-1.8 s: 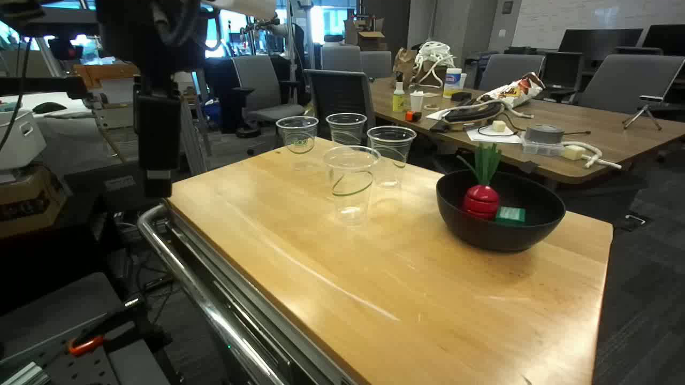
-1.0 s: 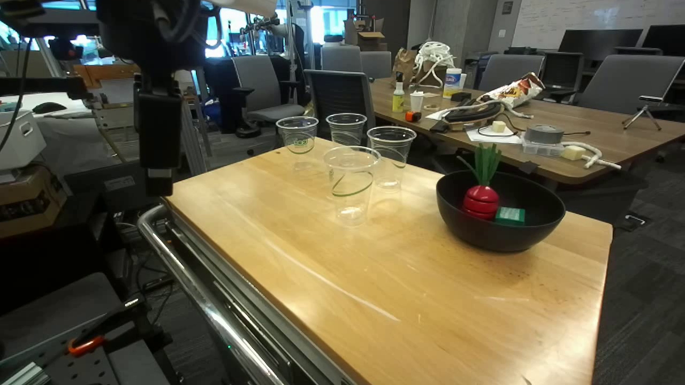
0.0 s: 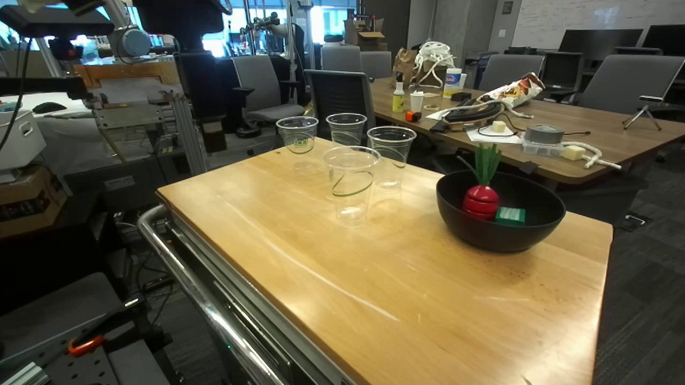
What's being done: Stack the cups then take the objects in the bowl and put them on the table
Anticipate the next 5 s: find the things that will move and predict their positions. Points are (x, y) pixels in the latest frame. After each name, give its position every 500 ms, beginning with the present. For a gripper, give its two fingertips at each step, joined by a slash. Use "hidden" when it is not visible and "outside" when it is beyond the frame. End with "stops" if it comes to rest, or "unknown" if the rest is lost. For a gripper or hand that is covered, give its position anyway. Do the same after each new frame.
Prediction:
clear plastic cup with green stripe: (351, 184) (351, 184) (351, 184) (350, 185) (349, 186) (346, 183) (320, 119) (309, 68) (352, 72) (388, 79) (397, 101)
gripper: (218, 151)/(207, 127) (270, 134)/(255, 115) (345, 124)/(324, 105) (353, 157)/(335, 132) (362, 187)/(350, 166) (358, 182)/(356, 179) (319, 90)/(317, 89) (319, 35)/(317, 35) (367, 36)/(364, 36) (409, 55)/(406, 54) (415, 81)/(413, 80)

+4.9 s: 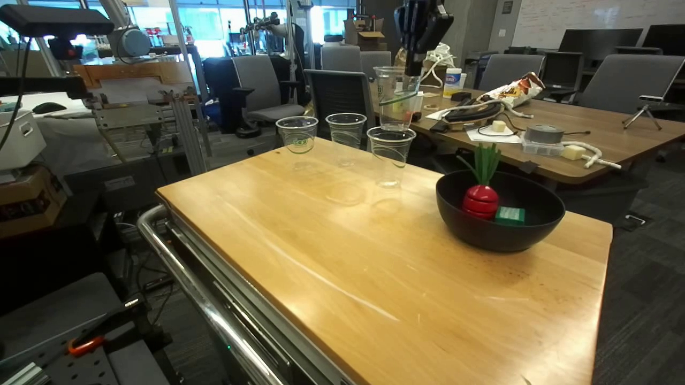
clear plastic cup with green stripe: (397, 97) (394, 123) (391, 149) stops
clear plastic cup: (347, 138) (347, 138) (347, 138) (347, 138) (347, 138) (347, 138) (347, 139) (351, 132) (355, 121) (359, 111) (361, 104)
gripper: (415, 78)/(413, 77) (409, 93)/(405, 91) (399, 44)/(380, 36) (397, 47)/(374, 37) (378, 55)/(349, 51) (387, 94)/(359, 88) (389, 115)/(361, 111) (377, 139)/(357, 136) (363, 139)/(360, 139) (376, 100)/(376, 100) (372, 89)/(371, 89)

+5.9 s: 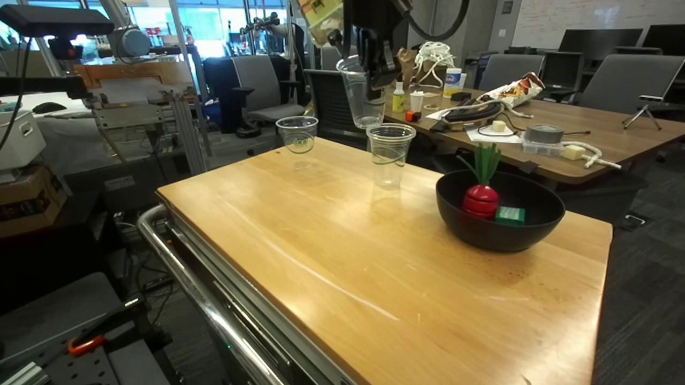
clear plastic cup with green stripe: (391, 153) (391, 151) (391, 150) (387, 151) (369, 158) (356, 154) (342, 154) (334, 155) (338, 154) stops
clear plastic cup with green stripe: (391, 156) (390, 155) (389, 153) (385, 154) (367, 161) (355, 157) (341, 157) (333, 157) (337, 157) stops
clear plastic cup: (364, 92) (376, 90) (389, 89) (387, 92) (333, 109) (306, 107) (314, 95) (315, 88) (304, 85) (298, 90) (298, 109)
gripper: (373, 100)/(373, 99) (390, 97)/(390, 96) (415, 107)/(415, 107) (397, 91)/(397, 91) (341, 121)/(340, 121) (313, 106)/(312, 105) (329, 63)/(328, 63) (327, 89)/(326, 88) (314, 79)/(313, 79) (310, 86)/(310, 86) (309, 99)/(305, 97)

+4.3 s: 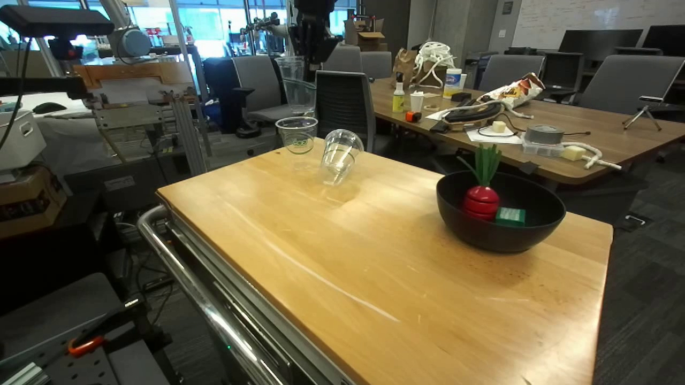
clear plastic cup with green stripe: (341, 154) (341, 154) (340, 154) (339, 154) (336, 154) (333, 155) (333, 154) (333, 154) (336, 150) (342, 143) (348, 136)
clear plastic cup with green stripe: (340, 157) (340, 157) (339, 156) (338, 156) (335, 157) (332, 157) (332, 157) (332, 157) (335, 153) (341, 146) (346, 139)
clear plastic cup: (299, 83) (298, 102) (298, 121) (298, 139) stops
gripper: (311, 82)/(310, 82) (309, 95)/(308, 95) (311, 101)/(302, 97) (351, 100)/(332, 94) (373, 117)/(360, 113) (362, 132)/(355, 133) (353, 142)/(350, 143) (356, 120)/(349, 123) (347, 137)/(339, 139) (346, 146)/(343, 146) (355, 138)/(355, 138)

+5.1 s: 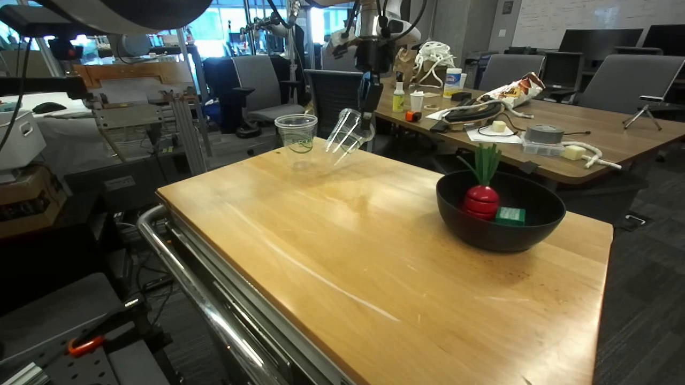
clear plastic cup with green stripe: (350, 134) (358, 96) (366, 58) (363, 37) (337, 50) (311, 62) (267, 89) (231, 76) (231, 64) (245, 62) (259, 60)
clear plastic cup with green stripe: (348, 137) (357, 100) (366, 62) (363, 42) (338, 54) (312, 66) (268, 94) (232, 81) (232, 69) (246, 67) (260, 64)
gripper: (364, 132)/(364, 131) (384, 68)/(383, 67) (393, 21)/(392, 20) (380, 23)/(379, 22) (357, 30)/(356, 29) (329, 46)/(327, 45) (286, 67)/(283, 66) (254, 45)/(251, 44) (240, 55)/(237, 53) (271, 78)/(268, 76) (277, 45)/(274, 43)

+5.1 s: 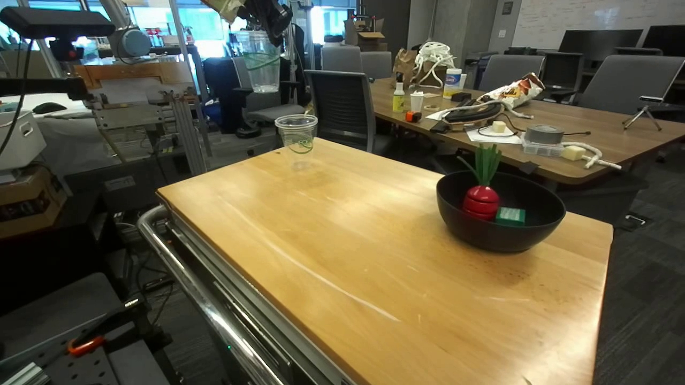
clear plastic cup with green stripe: (261, 60) (282, 79) (295, 96) (299, 134) stops
clear plastic cup with green stripe: (262, 64) (282, 82) (296, 99) (299, 137) stops
gripper: (278, 44)/(276, 42) (298, 63)/(296, 61) (312, 81)/(310, 79) (329, 92)/(318, 81) (333, 88)/(312, 67) (358, 99)/(333, 83) (466, 67)/(427, 59) (472, 93)/(436, 84) (494, 146)/(459, 130) (487, 166)/(466, 152) (494, 177)/(490, 174)

